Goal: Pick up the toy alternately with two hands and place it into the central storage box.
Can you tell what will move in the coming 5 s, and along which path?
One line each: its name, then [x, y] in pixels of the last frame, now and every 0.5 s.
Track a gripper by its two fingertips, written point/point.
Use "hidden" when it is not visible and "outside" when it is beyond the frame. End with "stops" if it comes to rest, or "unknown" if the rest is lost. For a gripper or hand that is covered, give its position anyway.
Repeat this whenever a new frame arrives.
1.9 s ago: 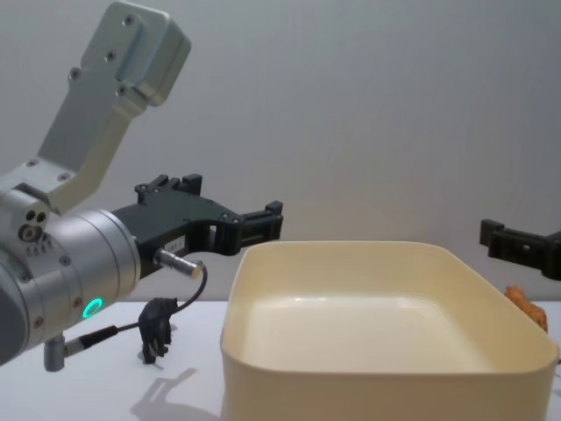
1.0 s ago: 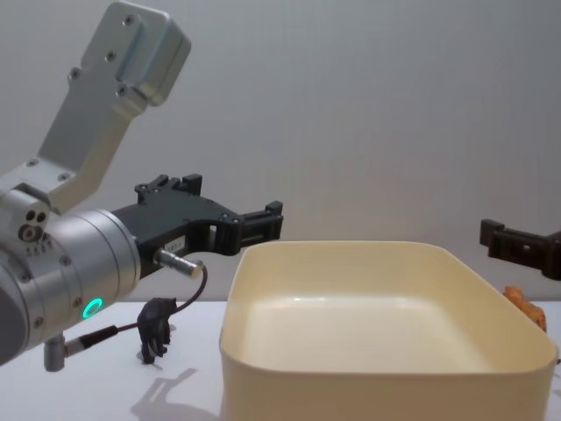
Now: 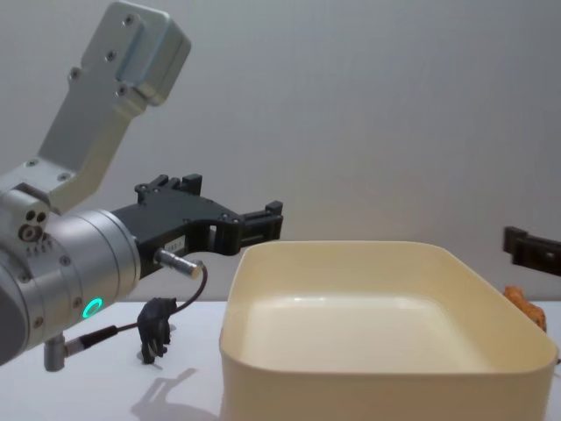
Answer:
yellow toy lioness: hidden hidden hidden hidden hidden [558, 316] [558, 303] [558, 282] [543, 253] [507, 213] [471, 172]
right gripper: [509, 238]/[559, 213] outside outside outside outside outside outside outside outside outside [463, 171]/[487, 159]

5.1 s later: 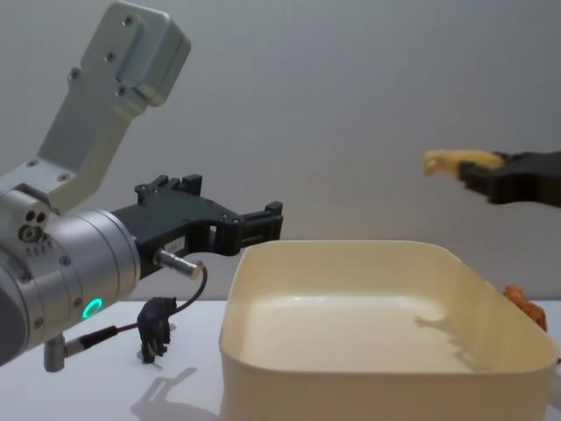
yellow toy lioness: [464, 164] [425, 223] [387, 282] [348, 340] stops
right gripper: [463, 171]/[487, 159] [445, 170]/[482, 156] [427, 170]/[477, 154] [409, 169]/[472, 152] [476, 191]/[512, 172] [542, 213]/[553, 193] [554, 238]/[559, 218] [534, 270]/[559, 252] [515, 297]/[559, 282] [513, 318]/[559, 293] [516, 314]/[555, 295]

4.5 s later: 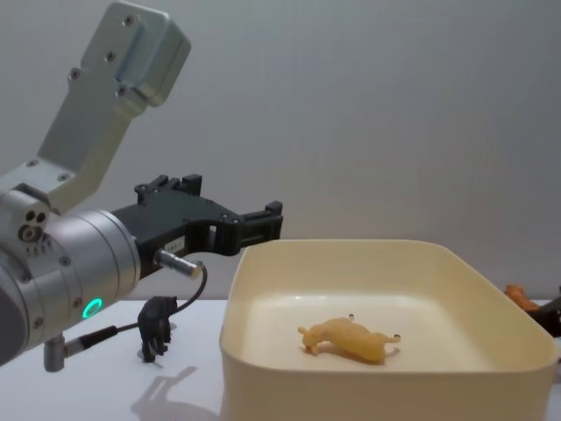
orange toy tiger: [532, 320] [532, 320] [533, 320] [533, 320] [532, 318] [515, 267] [508, 173] [447, 172] [366, 208] [378, 317] [377, 318]
right gripper: [513, 318]/[559, 293] [516, 314]/[555, 295] [519, 311]/[549, 296] [522, 308]/[543, 298] [522, 306]/[542, 296] [506, 258]/[525, 246] [500, 164]/[520, 152] [439, 162]/[459, 149] [358, 200]/[376, 186] [323, 222]/[358, 190] [366, 202]/[415, 160]

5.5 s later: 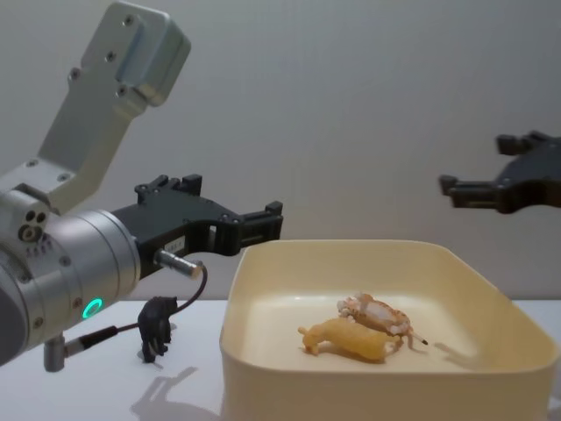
black toy panther: [155, 326] [155, 326] [155, 326] [155, 326] [155, 326] [155, 326] [155, 326] [155, 326] [154, 325] [155, 310] [157, 285]
left gripper: [194, 183]/[275, 211] [194, 183]/[275, 211] [209, 185]/[288, 212] [192, 203]/[269, 222] [155, 238]/[233, 249] [134, 274]/[207, 283] [127, 290]/[196, 297] [124, 306]/[185, 310] [139, 317]/[176, 321] [147, 309]/[173, 312] [149, 287]/[174, 291]
right gripper: [445, 184]/[503, 144] [505, 189]/[559, 150] [523, 189]/[559, 152] [529, 190]/[559, 153] stops

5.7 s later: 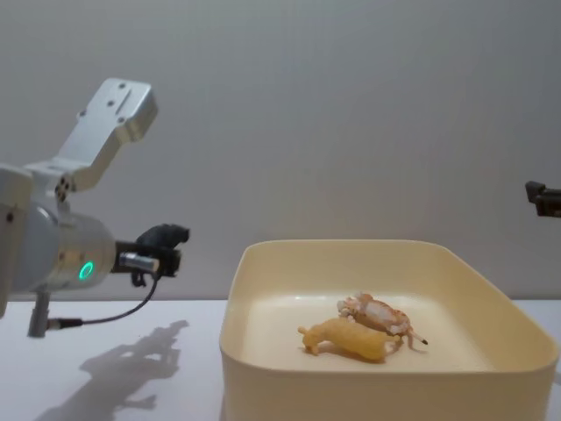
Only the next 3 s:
black toy panther: [159, 250] [213, 212] [268, 174] [276, 260] [276, 333] [280, 337] [280, 337]
left gripper: [153, 256]/[175, 261] [205, 219]/[227, 225] [258, 182]/[278, 190] [261, 200]/[296, 215] [259, 228]/[306, 249] [263, 239]/[312, 263] [259, 235]/[313, 264]

